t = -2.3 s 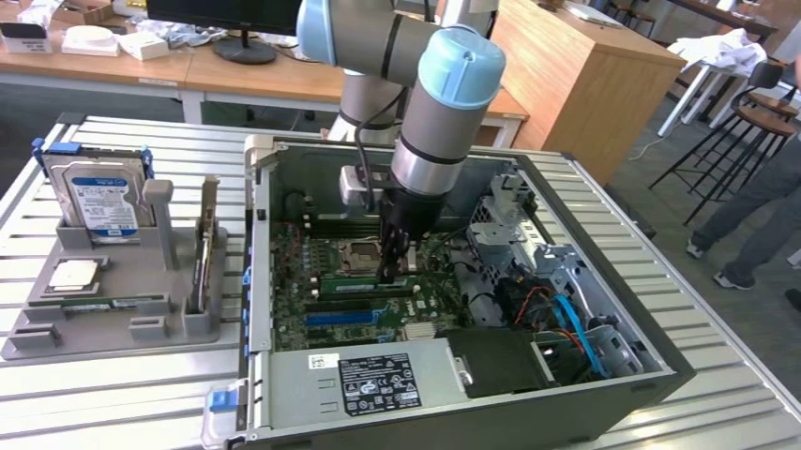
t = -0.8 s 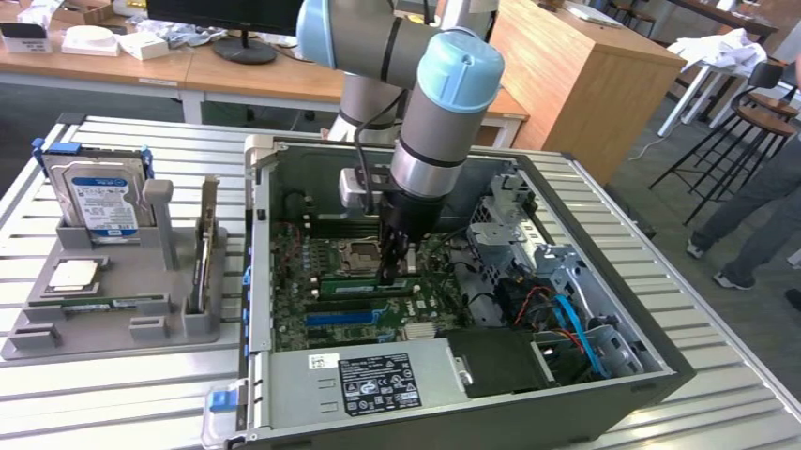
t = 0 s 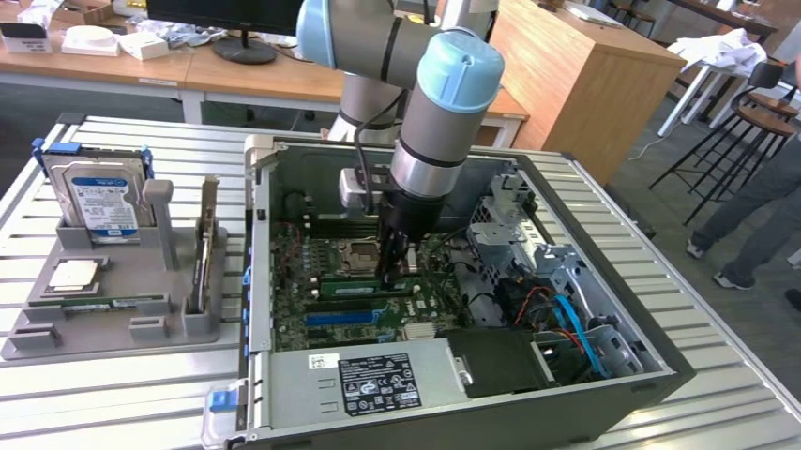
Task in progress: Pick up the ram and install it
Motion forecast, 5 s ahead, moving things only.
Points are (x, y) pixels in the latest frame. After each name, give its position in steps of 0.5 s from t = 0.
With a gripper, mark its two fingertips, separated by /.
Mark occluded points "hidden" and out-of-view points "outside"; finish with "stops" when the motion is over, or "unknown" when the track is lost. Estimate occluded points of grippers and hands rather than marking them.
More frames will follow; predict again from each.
gripper: (382, 278)/(384, 285) (381, 275)/(384, 287) (382, 271)/(386, 283) (385, 264)/(388, 276) (387, 255)/(390, 267) (390, 246)/(393, 258) (392, 237)/(396, 249) (395, 230)/(398, 241) (397, 222)/(400, 234) (398, 216)/(402, 228) (399, 215)/(403, 226)

